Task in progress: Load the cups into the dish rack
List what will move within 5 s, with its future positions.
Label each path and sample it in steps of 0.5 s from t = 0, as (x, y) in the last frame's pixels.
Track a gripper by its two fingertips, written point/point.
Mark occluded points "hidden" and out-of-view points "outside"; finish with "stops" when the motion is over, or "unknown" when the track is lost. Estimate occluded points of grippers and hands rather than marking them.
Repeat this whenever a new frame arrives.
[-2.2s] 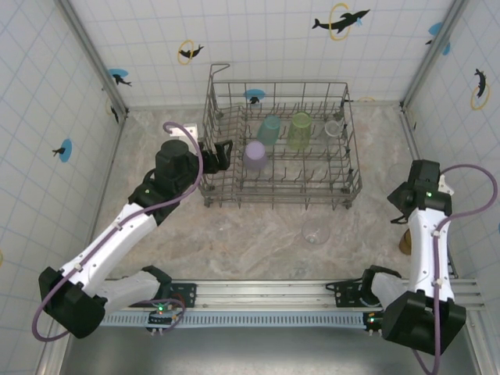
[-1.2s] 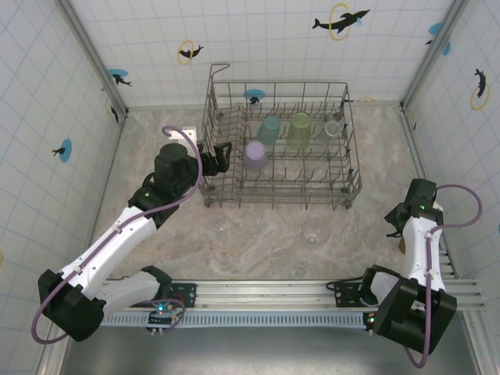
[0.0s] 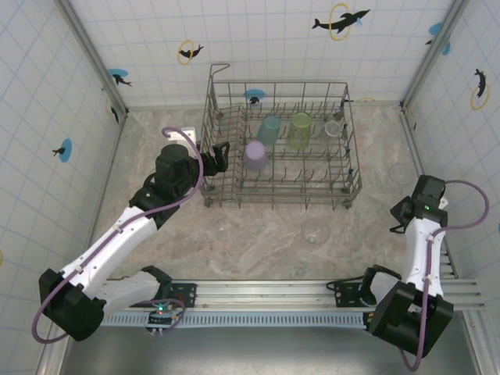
amber cup: hidden hidden hidden hidden hidden (315, 144) (304, 144) (295, 145) (286, 146) (281, 144) (278, 138)
robot's left gripper: (200, 146)/(227, 144) (200, 146)/(227, 144) (200, 147)/(227, 145) (197, 146)/(224, 144) (208, 126)/(235, 124) (220, 129)/(244, 122) (236, 134)/(256, 123) (250, 136)/(265, 122) (261, 140)/(272, 122) (269, 142)/(277, 125) (270, 139)/(274, 127)
robot's right gripper: (407, 216)/(408, 217) (407, 192)/(408, 194) (383, 163)/(384, 164) (352, 143)/(353, 144) (332, 143)/(333, 143) (311, 140)/(311, 141) (298, 144)/(298, 144) (294, 144)/(294, 144) (281, 147)/(281, 147) (279, 141)/(279, 141) (274, 138)/(274, 138)

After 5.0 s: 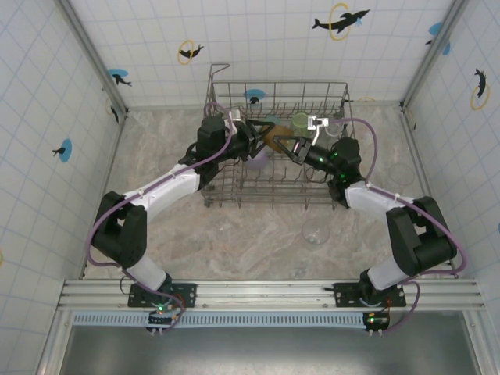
amber cup: (278, 138) (280, 142) (277, 141) (270, 139) (275, 135) (289, 136) (290, 137) (289, 142) (290, 148) (290, 151) (290, 153)
robot's left gripper: (270, 139)/(274, 127) (271, 141)/(275, 130) (268, 141)/(273, 130) (259, 135)/(269, 128) (262, 129)/(277, 126) (278, 127)/(294, 128) (280, 132)/(296, 134) (279, 136)/(295, 137) (281, 138)/(297, 140) (281, 142)/(301, 144) (280, 140)/(306, 141)
robot's right gripper: (274, 138)/(274, 138) (270, 139)/(274, 139) (282, 145)/(292, 144) (302, 151)/(317, 153) (315, 159)/(335, 160) (323, 162)/(345, 163) (327, 162)/(350, 163) (328, 162)/(351, 163) (328, 162)/(351, 163) (329, 161)/(352, 163) (332, 160)/(355, 163)

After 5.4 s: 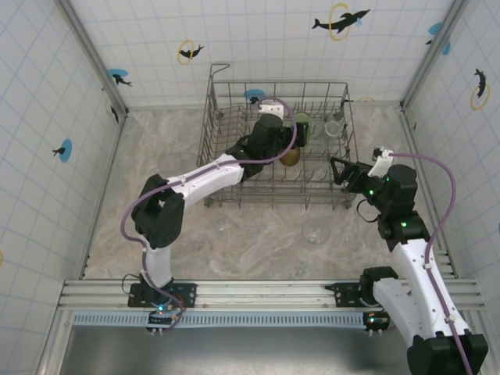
robot's left gripper: (281, 126)/(307, 126) (269, 127)/(295, 127) (252, 148)/(277, 148) (246, 172)/(270, 173) (256, 189)/(281, 192) (263, 206)/(289, 211) (281, 214)/(307, 221) (294, 223)/(311, 228) (302, 228)/(307, 229) (307, 228)/(307, 228) (311, 223)/(312, 223)
robot's right gripper: (332, 159)/(354, 164) (334, 158)/(356, 164) (339, 157)/(361, 166) (339, 160)/(359, 171) (341, 159)/(360, 171) (342, 159)/(361, 172) (344, 159)/(365, 172) (346, 165)/(368, 177) (349, 168)/(371, 180) (353, 169)/(375, 182) (356, 173)/(377, 186)

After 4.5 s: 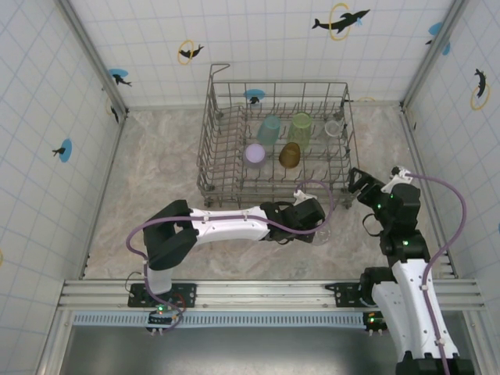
large clear cup: (317, 232) (322, 227) (327, 219) (331, 200) (317, 167) (297, 139) (282, 130) (271, 131) (260, 133) (256, 132) (252, 130)
robot's left gripper: (307, 228)/(307, 228) (312, 223)/(312, 223) (316, 217)/(317, 217) (323, 198)/(324, 198) (302, 164)/(303, 164) (282, 139)/(283, 139) (259, 137)/(260, 137) (247, 138)/(247, 138) (244, 136)/(245, 136) (243, 134)/(244, 134) (241, 132)/(241, 132)
robot's right gripper: (353, 170)/(375, 182) (356, 174)/(377, 186) (354, 177)/(376, 190) (355, 172)/(377, 184) (349, 167)/(371, 178) (342, 154)/(360, 164) (327, 143)/(341, 150) (290, 147)/(303, 153) (275, 135)/(286, 142) (262, 125)/(269, 132) (260, 118)/(261, 125)

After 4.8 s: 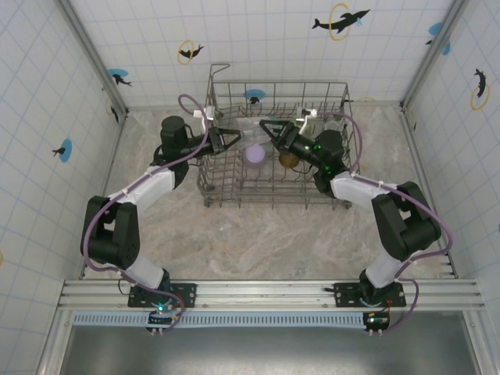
large clear cup: (254, 132) (250, 127) (249, 131) (247, 135) (248, 145) (242, 150) (237, 162) (232, 167) (223, 166) (215, 165) (209, 163)
wire dish rack: (279, 146) (279, 146) (277, 147) (276, 148) (275, 148) (275, 148) (275, 148) (275, 148) (270, 152) stops
teal cup: (269, 130) (269, 130) (268, 131) (267, 132) (267, 132) hidden (267, 132) (267, 132) (265, 137) stops
green cup: (299, 131) (301, 132) (299, 133) (298, 134) (298, 134) (298, 134) (298, 134) (298, 134) (294, 141) (292, 143) (291, 145)
small clear cup: (330, 133) (330, 133) (329, 134) (328, 135) (327, 136) (327, 136) (327, 136) (327, 136) (325, 145) (324, 148) (323, 150)
robot's left gripper: (243, 135)/(243, 135) (240, 131)/(240, 131) (240, 130)/(240, 130) (228, 129)/(232, 124) (216, 123)/(222, 116) (177, 114)/(185, 105) (166, 117)/(174, 105) (166, 119)/(174, 106) stops
robot's right gripper: (261, 122)/(263, 129) (257, 118)/(257, 125) (252, 119)/(251, 126) (250, 128)/(254, 132) (249, 139)/(260, 141) (233, 144)/(249, 138) (226, 166)/(241, 156) (223, 176)/(237, 163) (214, 174)/(227, 161) (208, 172)/(221, 158) (201, 163)/(214, 148)

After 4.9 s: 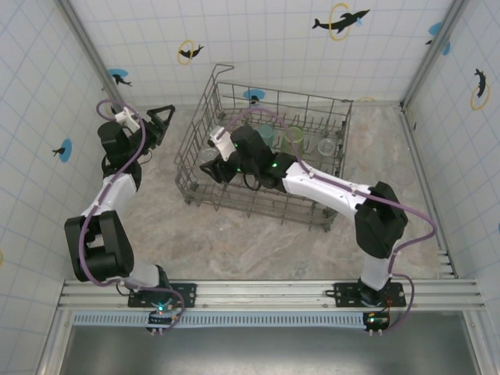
amber cup: hidden hidden (278, 167) (278, 167) (278, 167) (278, 167) hidden (278, 167) (278, 167) (298, 160) (304, 158)
large clear cup: (209, 162) (209, 165) (202, 176) (199, 176) (200, 178) (200, 179) (201, 180) (201, 180) (201, 180) (225, 183) (232, 184)
wire dish rack: (267, 155) (267, 155) (267, 155) (267, 155) (267, 155) (267, 155) (267, 155) (267, 155) (268, 155) (287, 150) (292, 149)
purple cup: hidden hidden hidden hidden hidden hidden (243, 162) (243, 162) (244, 162) (263, 160) (269, 159)
teal cup: (262, 138) (262, 138) (262, 138) (262, 138) (262, 138) (262, 138) hidden (262, 138) (262, 138) (278, 135) (282, 133)
green cup: (291, 145) (291, 145) (291, 145) (291, 145) (291, 145) (291, 145) (291, 145) (291, 145) (292, 145) (308, 138) (313, 135)
small clear cup: (323, 150) (323, 150) (323, 150) (323, 150) (323, 150) (323, 150) (323, 150) (323, 150) (323, 150) (340, 139) (344, 135)
robot's left gripper: (168, 121)/(173, 108) (168, 121)/(173, 108) (168, 121)/(173, 108) (168, 121)/(173, 108) (168, 121)/(173, 107) (168, 122)/(173, 108) (169, 122)/(174, 108) (174, 133)/(188, 121) (184, 150)/(202, 136) (211, 153)/(231, 138) (193, 148)/(215, 133)
robot's right gripper: (202, 167)/(216, 153) (202, 170)/(214, 154) (200, 181)/(210, 165) (194, 180)/(204, 164) (192, 183)/(206, 163) (191, 172)/(208, 151) (230, 147)/(255, 129) (293, 159)/(322, 153) (300, 168)/(329, 164) (303, 173)/(330, 170) (306, 172)/(333, 169)

